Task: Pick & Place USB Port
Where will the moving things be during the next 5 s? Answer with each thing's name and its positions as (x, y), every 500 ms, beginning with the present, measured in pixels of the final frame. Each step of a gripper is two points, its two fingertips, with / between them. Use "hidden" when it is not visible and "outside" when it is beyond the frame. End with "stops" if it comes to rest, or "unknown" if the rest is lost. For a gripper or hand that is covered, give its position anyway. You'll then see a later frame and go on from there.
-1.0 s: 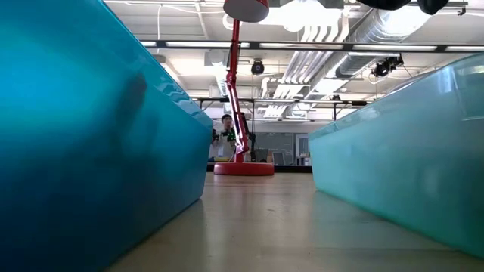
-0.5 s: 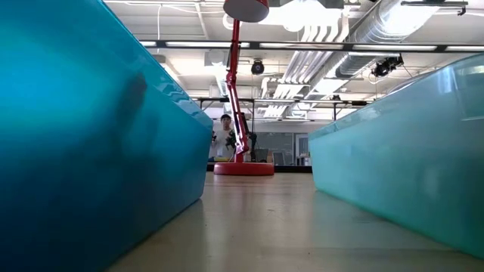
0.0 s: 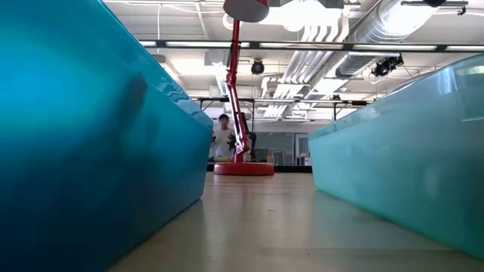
robot's left gripper: outside (105, 11)/(105, 11) (104, 16)/(104, 16) (99, 34)/(99, 34) (88, 48)/(88, 48) (88, 51)/(88, 51) (110, 63)/(110, 63) (115, 63)/(115, 63) (125, 71)/(125, 71) (124, 76)/(124, 76) (124, 76)/(124, 76)
robot's right gripper: outside outside outside outside (398, 30)/(398, 30) (389, 47)/(389, 47) (372, 65)/(372, 65) (367, 70)/(367, 70) (364, 77)/(364, 77) stops

